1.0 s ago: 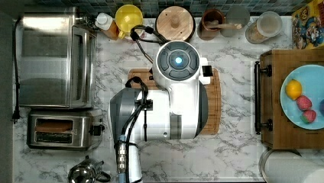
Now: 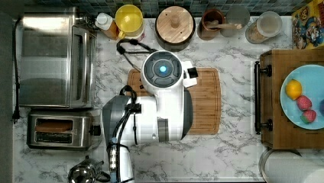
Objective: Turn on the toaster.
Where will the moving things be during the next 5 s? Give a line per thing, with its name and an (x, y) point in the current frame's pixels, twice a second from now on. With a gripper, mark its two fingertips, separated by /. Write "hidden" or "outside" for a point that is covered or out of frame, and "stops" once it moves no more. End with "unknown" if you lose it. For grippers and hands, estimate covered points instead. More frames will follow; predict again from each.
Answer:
gripper: (163, 92)/(159, 89) (138, 107)/(134, 105) (114, 115)/(110, 115) (102, 125)/(97, 124) (97, 128)/(93, 128) (101, 131)/(96, 131) (100, 134)/(95, 134) (98, 133)/(94, 133) (99, 132)/(94, 131) (101, 131)/(96, 130) (102, 130)/(98, 130)

